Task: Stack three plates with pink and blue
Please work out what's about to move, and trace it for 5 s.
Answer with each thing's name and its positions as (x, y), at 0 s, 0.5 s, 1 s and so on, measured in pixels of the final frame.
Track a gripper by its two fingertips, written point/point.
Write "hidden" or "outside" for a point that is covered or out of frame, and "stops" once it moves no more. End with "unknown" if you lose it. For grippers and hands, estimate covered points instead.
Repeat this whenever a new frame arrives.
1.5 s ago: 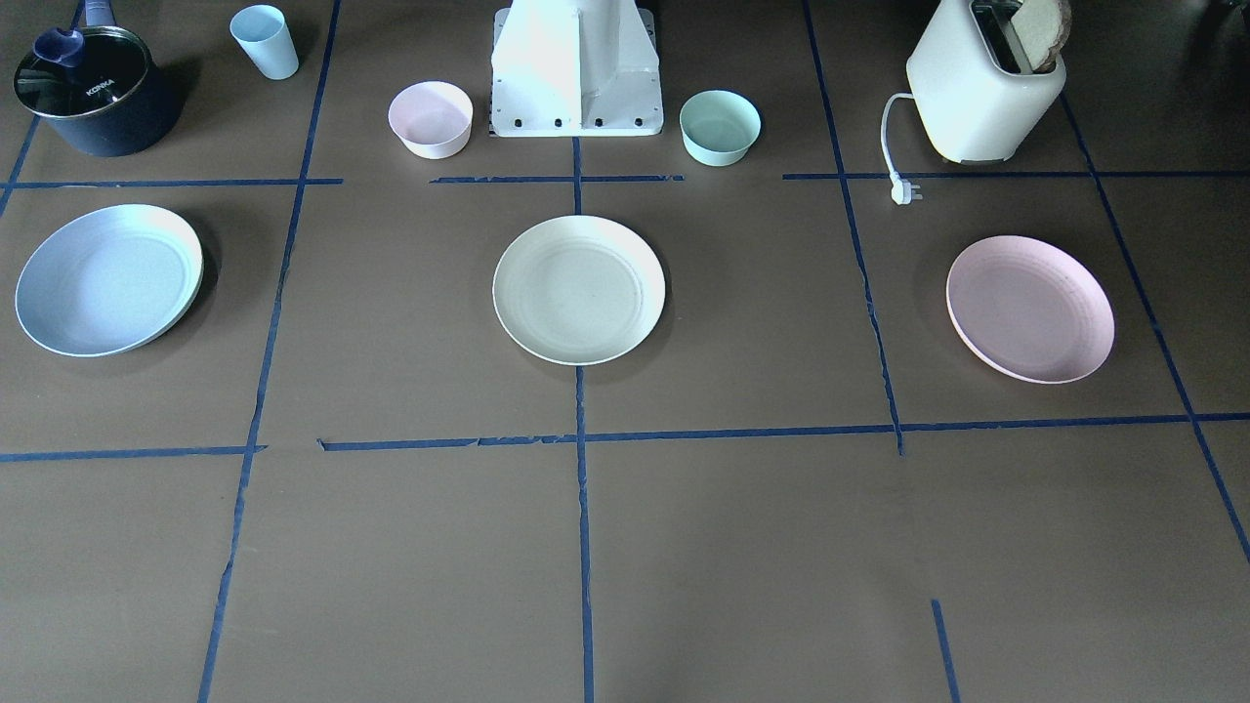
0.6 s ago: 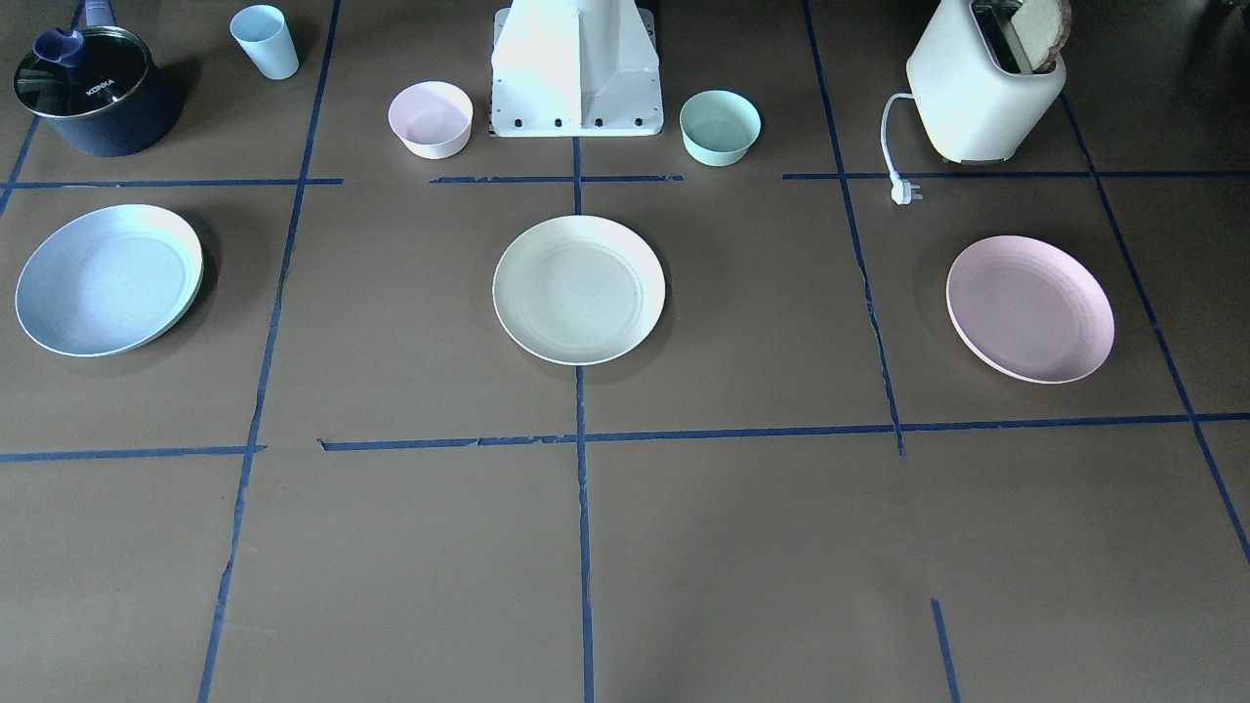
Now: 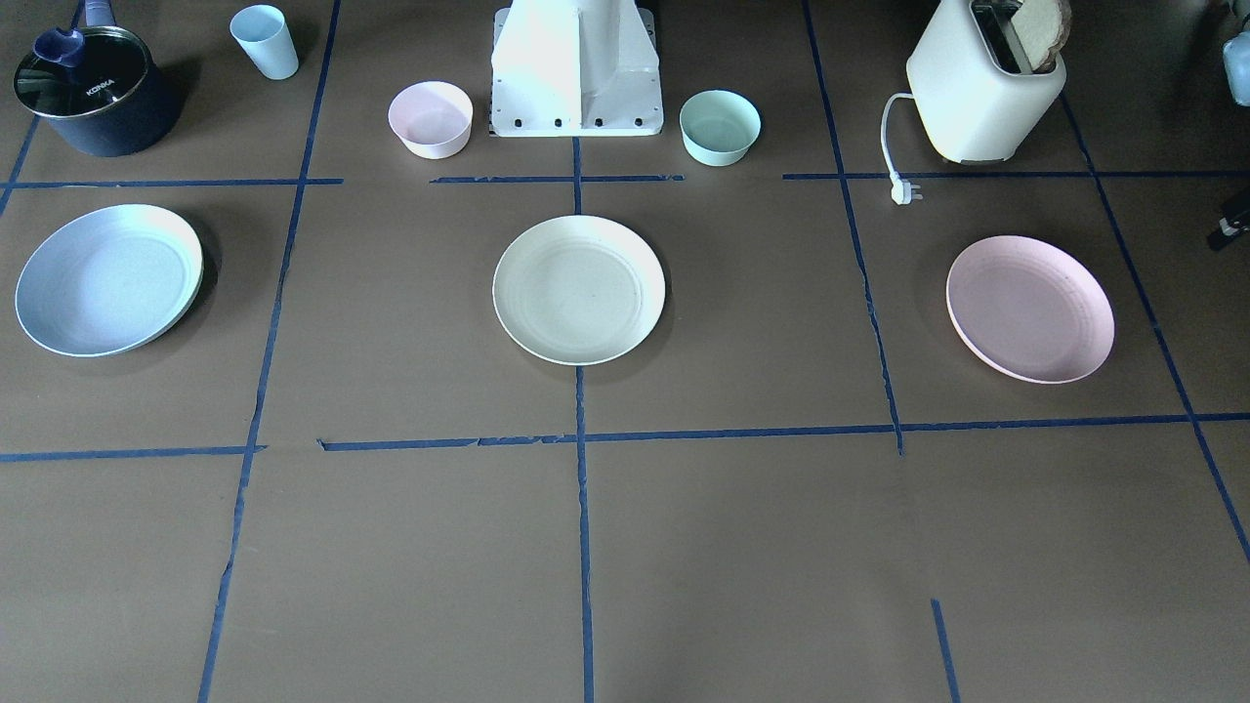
pink plate: (1029, 309) (1029, 309) (1029, 309) (1023, 307) (1015, 305) (921, 302) (811, 299) (734, 295) (661, 290) (587, 286) (576, 285)
robot's left gripper: outside/(1204, 251) (1161, 306)/(1104, 305) (1120, 316)/(1082, 315) (1099, 313)/(1086, 313) (1084, 308)/(1081, 308) (1029, 296)/(1026, 296) (905, 294)/(903, 293) (722, 273)/(720, 273) (658, 256)/(655, 256) (697, 261)/(658, 260) (908, 272)/(842, 258)

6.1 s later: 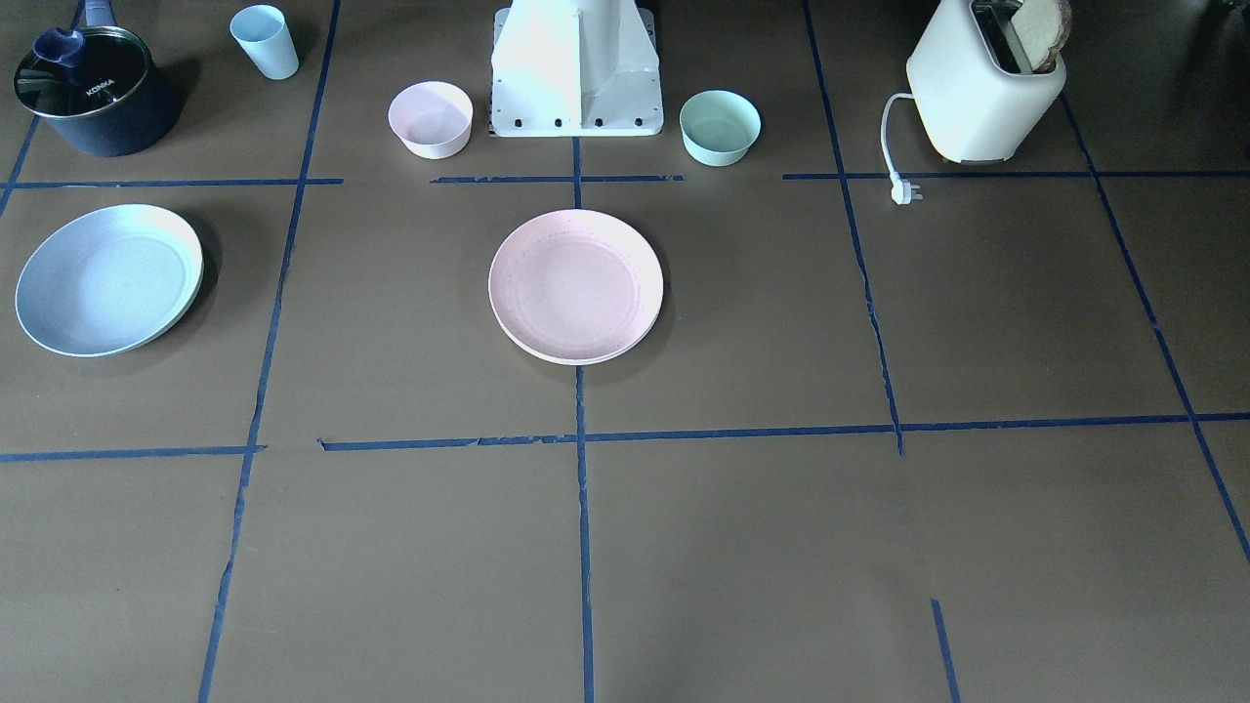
light blue plate: (109, 279) (109, 279) (114, 279) (126, 277) (139, 276) (229, 272) (378, 267) (528, 261) (563, 266) (568, 273) (573, 281)
robot's right gripper: outside outside (44, 291)/outside (47, 293)/(17, 296) (53, 277)/(49, 278) (119, 279)/(116, 280) (305, 287)/(302, 287) (455, 264)/(452, 264) (493, 255)/(487, 256) (498, 264)/(452, 268) (370, 311)/(298, 317)

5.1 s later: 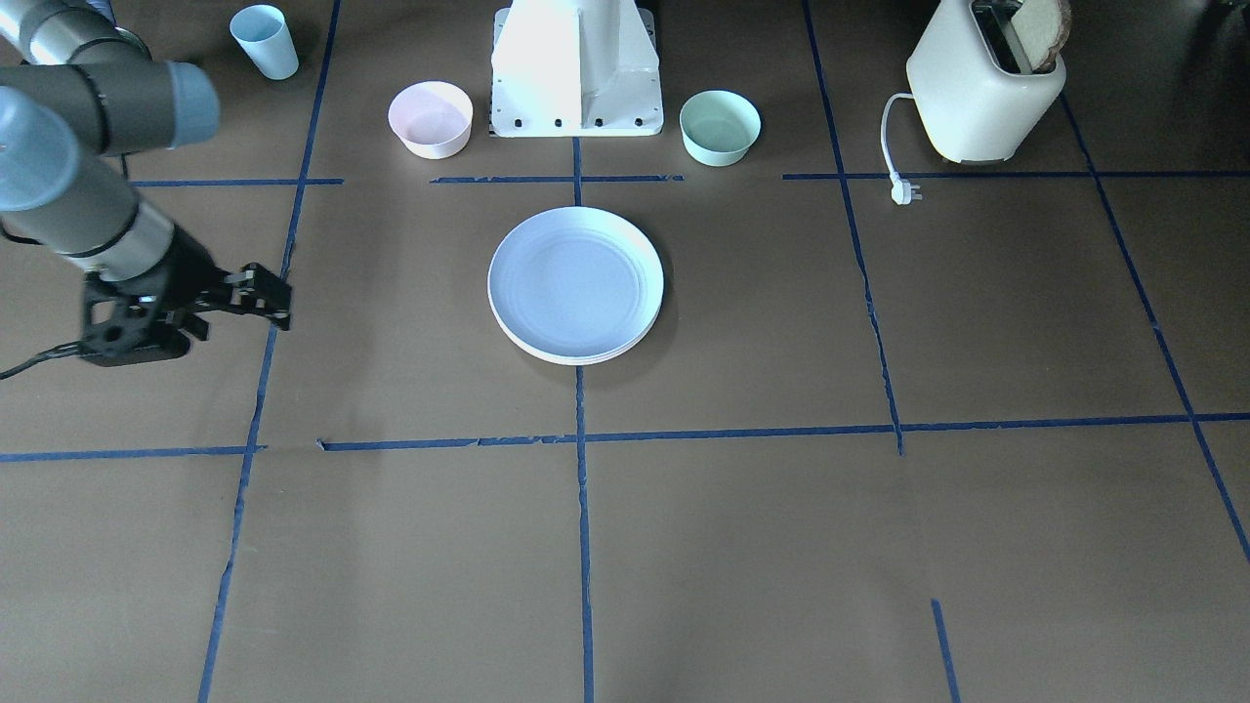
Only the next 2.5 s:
robot's right gripper: (295, 322)/(218, 331) outside outside outside stops

